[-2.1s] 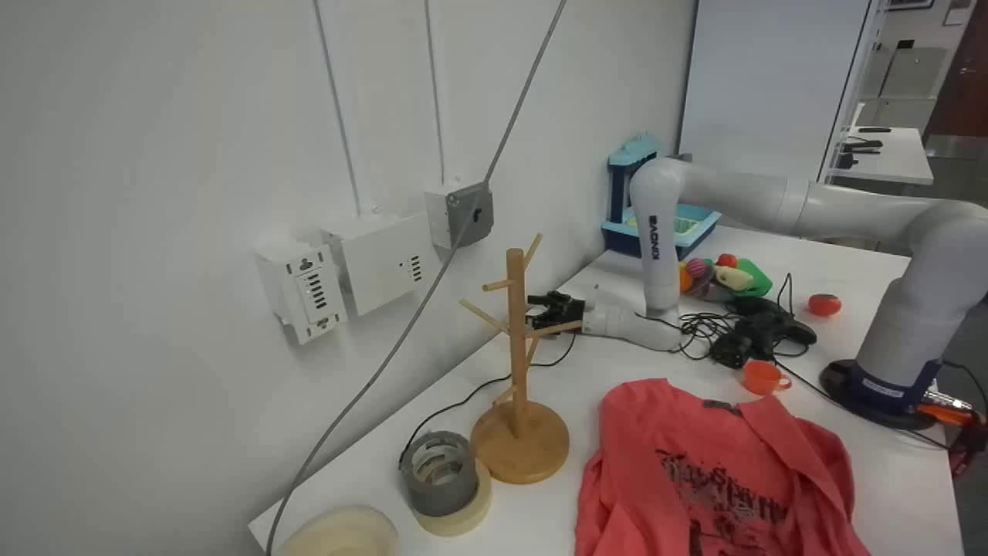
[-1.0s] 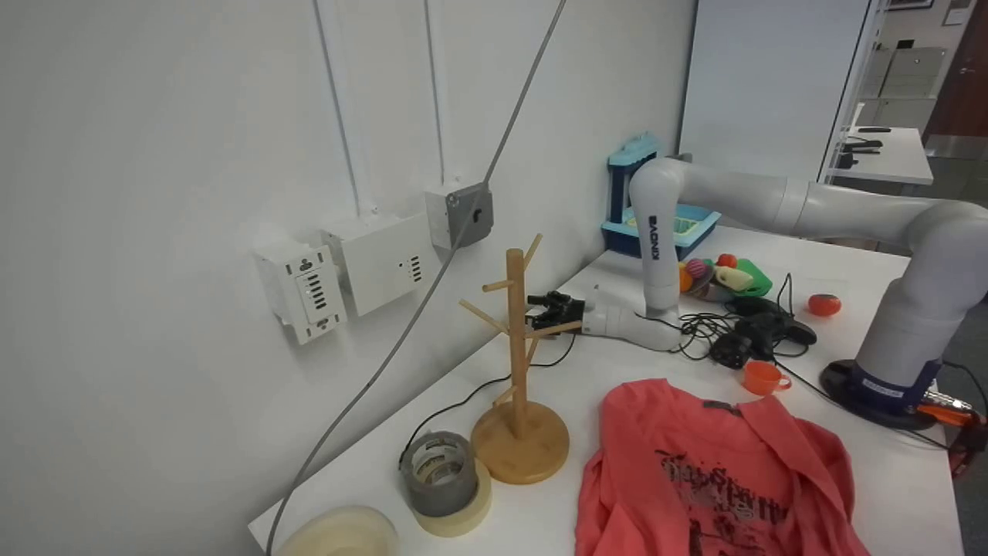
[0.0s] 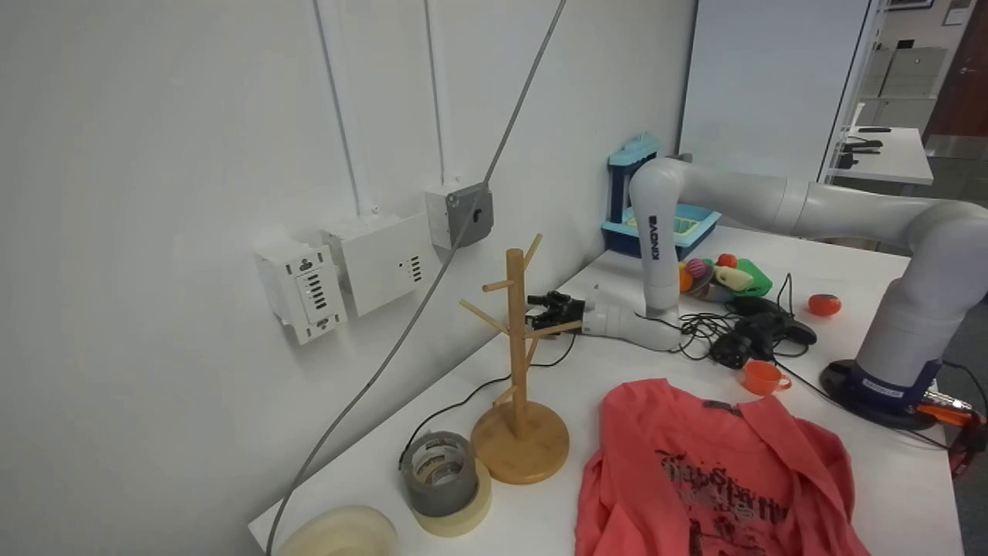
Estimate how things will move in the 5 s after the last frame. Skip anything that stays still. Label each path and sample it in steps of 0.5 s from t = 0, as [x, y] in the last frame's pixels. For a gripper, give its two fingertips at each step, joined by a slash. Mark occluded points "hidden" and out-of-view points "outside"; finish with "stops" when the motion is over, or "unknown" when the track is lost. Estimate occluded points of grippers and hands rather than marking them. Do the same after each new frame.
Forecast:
gripper: outside outside outside outside outside [890, 395]/[856, 458] [834, 397]/[799, 453] [829, 406]/[795, 464] [770, 467]/[733, 538] [717, 536]/outside [714, 535]/outside

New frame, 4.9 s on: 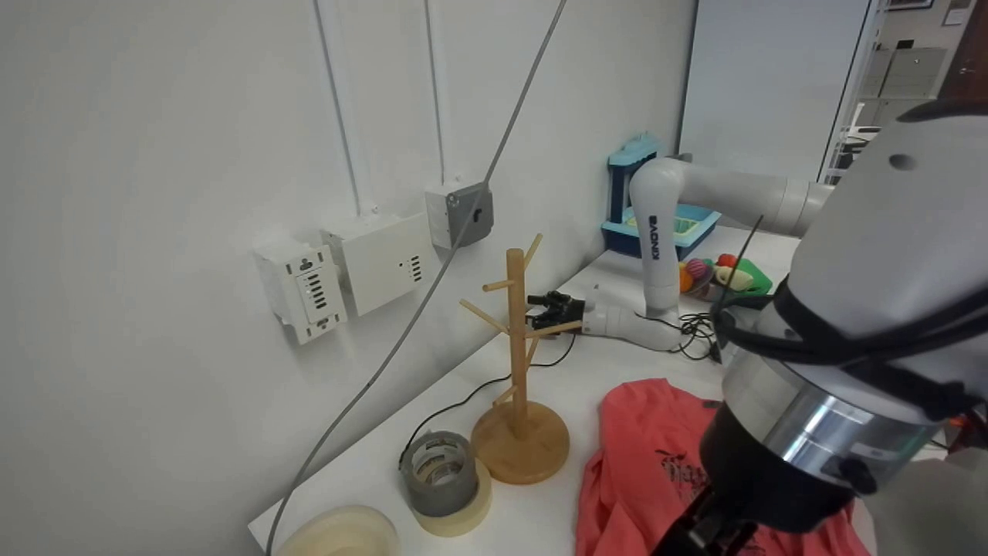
gripper: [714, 535]/outside [716, 534]/outside outside outside outside outside outside outside outside outside outside

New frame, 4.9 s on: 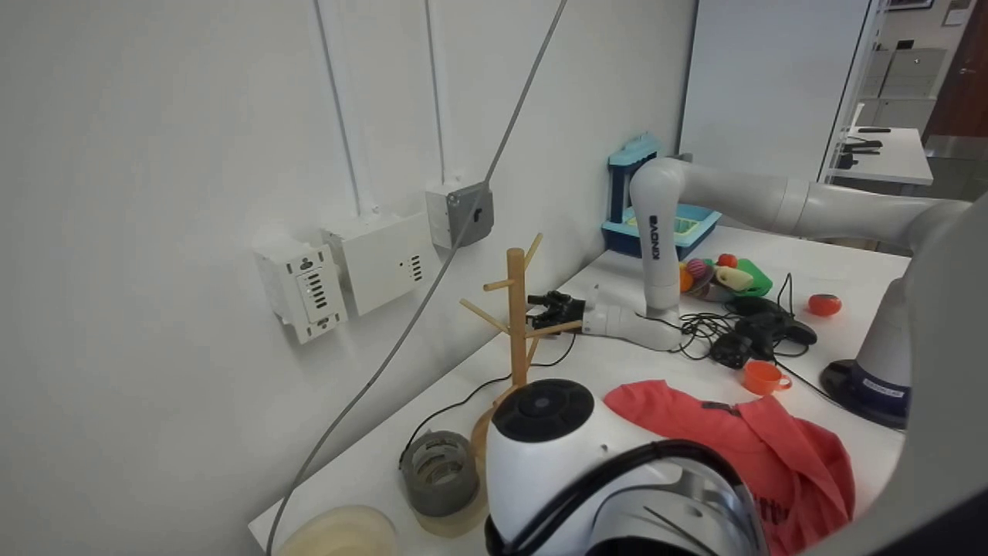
red printed shirt: [716, 513] [716, 511] [718, 508] [723, 502] [727, 497] stops
gripper: outside outside [651, 518]/[639, 523] [673, 428]/[663, 433] [678, 394]/[668, 398] [690, 386]/[680, 388] [702, 382]/[667, 385] [707, 404]/[643, 410] [729, 471]/[654, 475] outside outside

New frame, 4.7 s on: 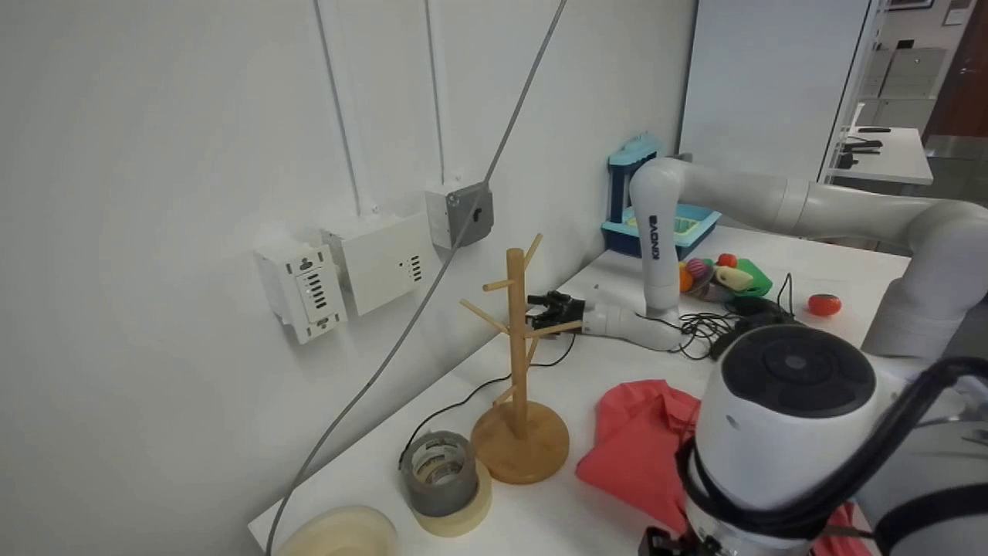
red printed shirt: [729, 496] [729, 496] [729, 496] [729, 495] [730, 495] [734, 492] [742, 487] [749, 482] stops
gripper: outside outside outside outside outside outside [896, 456]/[894, 458] [926, 403]/[924, 404] [954, 411]/[924, 423] [922, 408]/[846, 433] [846, 389]/[770, 408]

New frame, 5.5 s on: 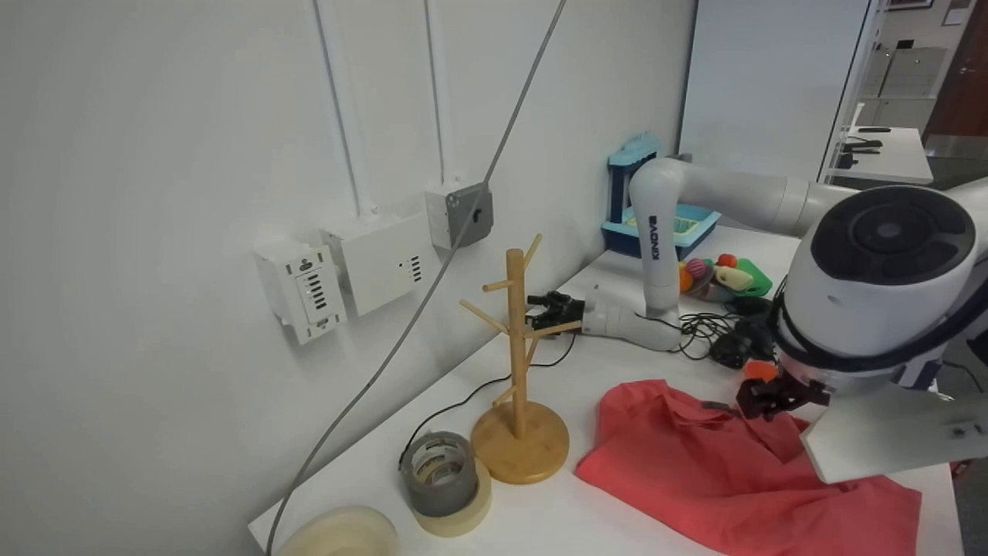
red printed shirt: [749, 480] [749, 480] [749, 480] [749, 480] [749, 480] [749, 480] [749, 480] [749, 480] [748, 479] [740, 469] [721, 447]
gripper: [842, 393]/[766, 412] [778, 385]/[716, 406] [759, 375]/[704, 398] [729, 377]/[686, 408] [718, 395]/[690, 431] [707, 401]/[687, 430] [700, 395]/[676, 434] [686, 410]/[672, 434] [676, 419]/[674, 422] [659, 370]/[658, 373] [647, 340]/[643, 349]

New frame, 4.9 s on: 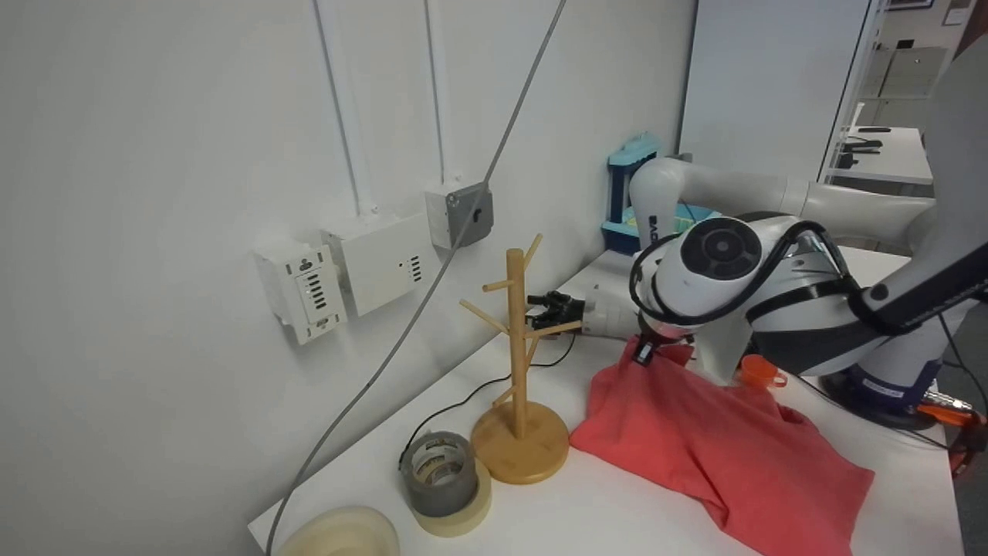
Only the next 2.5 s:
gripper: [646, 341]/[643, 347] [659, 328]/[644, 358] [676, 346]/[654, 388] [721, 384]/[699, 429] [773, 403]/[755, 452] [806, 404]/[791, 457]

